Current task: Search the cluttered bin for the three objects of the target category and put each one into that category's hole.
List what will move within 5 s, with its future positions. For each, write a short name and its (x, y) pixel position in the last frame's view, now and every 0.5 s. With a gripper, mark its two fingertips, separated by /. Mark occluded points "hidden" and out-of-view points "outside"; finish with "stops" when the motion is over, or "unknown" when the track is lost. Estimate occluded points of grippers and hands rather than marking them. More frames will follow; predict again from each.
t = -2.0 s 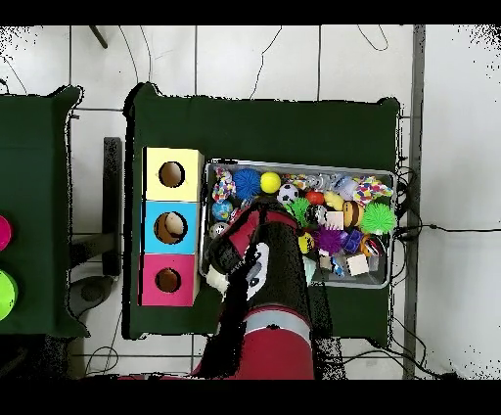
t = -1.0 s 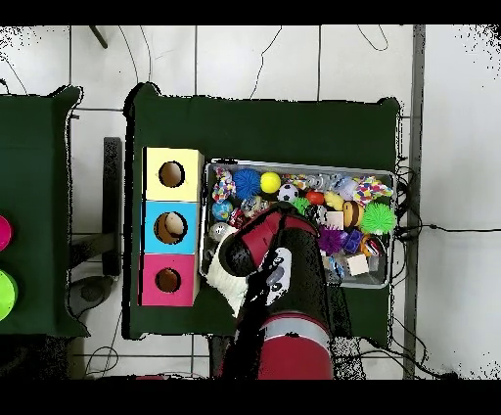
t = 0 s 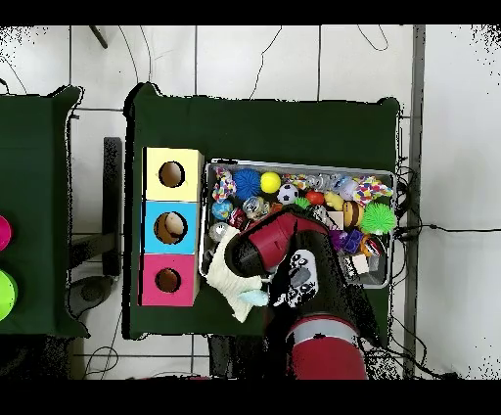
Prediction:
gripper: (286, 237)/(299, 231) (291, 272)/(303, 265) (281, 270)/(292, 261) (275, 257)/(285, 247) (268, 247)/(276, 235) (268, 247)/(275, 235) (271, 249)/(277, 236) (279, 245)/(286, 233) (283, 223)/(290, 211) (280, 201)/(287, 190) (277, 204)/(286, 193)

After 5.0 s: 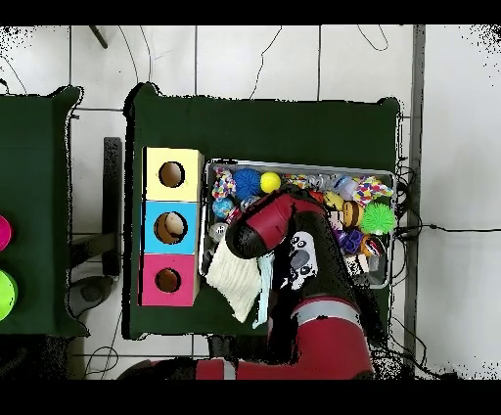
gripper: (277, 204)/(286, 193) (277, 209)/(287, 198) (289, 217)/(300, 208) (292, 218)/(303, 209) (285, 226)/(296, 218) (284, 225)/(296, 218) (280, 211)/(292, 204) (274, 214)/(287, 207) (278, 222)/(291, 216) (279, 229)/(292, 223) (279, 228)/(292, 223)

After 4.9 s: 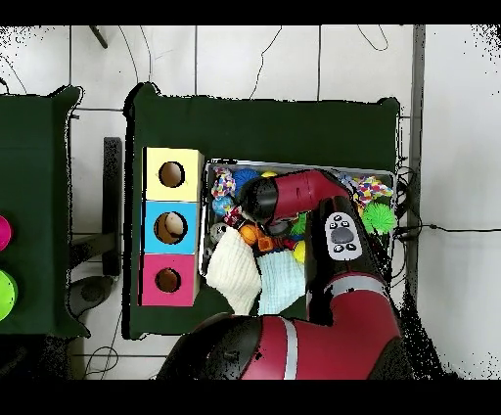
orange toy brick: (262, 237) (262, 237) (260, 238) (258, 236) (264, 235) (271, 235) (275, 236) (274, 242) (273, 248) (275, 242) (275, 239)
green spiky ball: (299, 222) (301, 223) (305, 221) (305, 220) hidden (297, 210) stops
gripper: (280, 229)/(293, 223) (279, 233)/(292, 228) (280, 243)/(293, 238) (280, 231)/(293, 226) (281, 205)/(294, 200) (273, 204)/(286, 199) (273, 209)/(286, 205) (273, 229)/(287, 224) (274, 236)/(287, 231) (274, 228)/(287, 223) (272, 226)/(285, 221)

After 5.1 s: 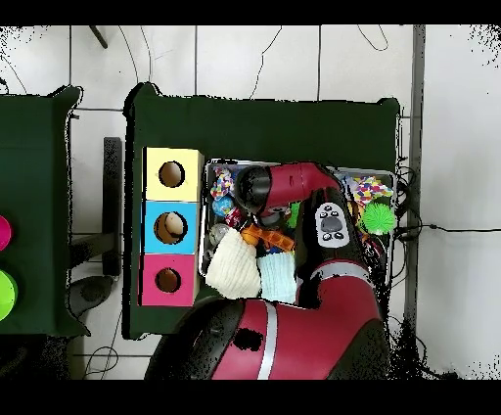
gripper: (272, 226)/(285, 221) (273, 231)/(286, 226) (273, 233)/(287, 228) (273, 232)/(286, 228) (273, 231)/(286, 226) (274, 232)/(287, 227) (276, 232)/(286, 228) (280, 230)/(280, 230) (281, 228)/(281, 228) (281, 216)/(281, 216) (285, 208)/(285, 208)

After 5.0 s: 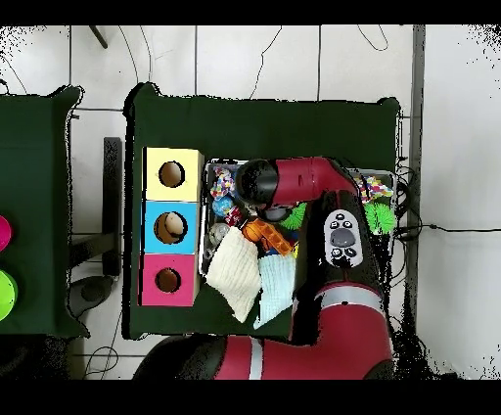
orange toy brick: (273, 237) (273, 237) (273, 237) (277, 242) (279, 243) (282, 236) (283, 233) stops
gripper: (285, 208)/(285, 208) (286, 197)/(286, 197) (286, 198)/(286, 198) (283, 239)/(283, 239) (278, 236)/(278, 236) (282, 224)/(282, 224) (282, 224)/(282, 224) (281, 225)/(281, 225) (277, 227)/(283, 225) (269, 229)/(283, 226) (269, 231)/(283, 227)

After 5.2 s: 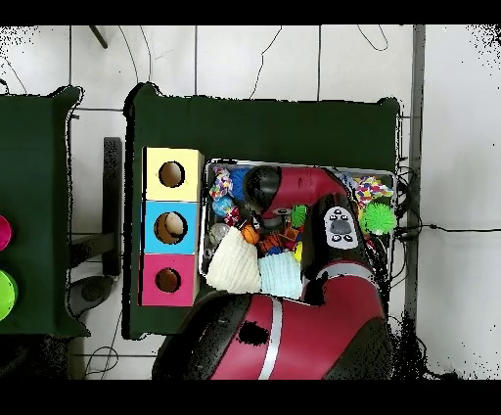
gripper: (269, 235)/(282, 231) (274, 236)/(277, 235) (277, 231)/(277, 231) (280, 229)/(280, 229) (292, 221)/(292, 221) (321, 208)/(321, 208) (334, 185)/(334, 185) (337, 185)/(337, 185) (336, 199)/(336, 199) (336, 235)/(336, 235) (339, 248)/(339, 248)

